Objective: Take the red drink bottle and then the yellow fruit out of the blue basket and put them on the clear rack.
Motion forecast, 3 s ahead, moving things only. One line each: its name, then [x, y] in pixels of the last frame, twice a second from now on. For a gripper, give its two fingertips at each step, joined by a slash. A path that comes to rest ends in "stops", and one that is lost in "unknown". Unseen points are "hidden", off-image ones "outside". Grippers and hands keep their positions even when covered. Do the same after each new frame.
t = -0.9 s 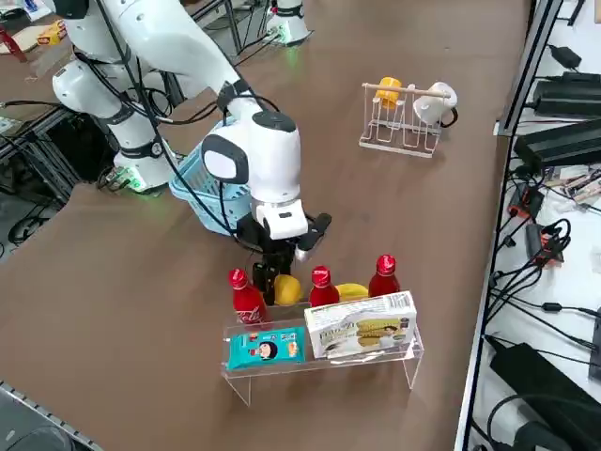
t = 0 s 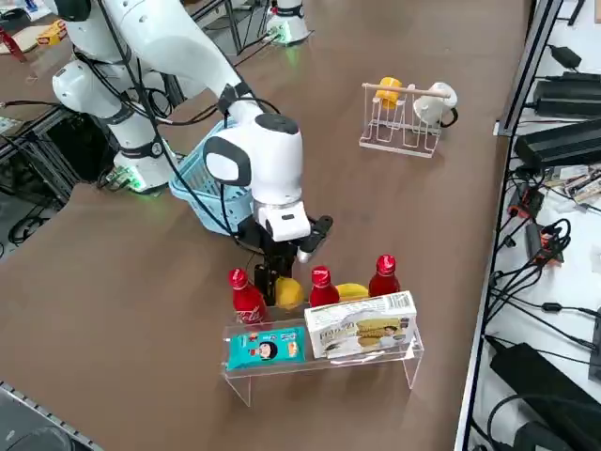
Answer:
yellow lemon: [287, 293] [287, 303] [286, 306] stops
gripper: [270, 306]/[286, 283] [270, 305]/[288, 280] [272, 301]/[291, 276] [269, 266]/[290, 244] [260, 203]/[284, 182] [248, 134]/[274, 114] [231, 88]/[258, 67]

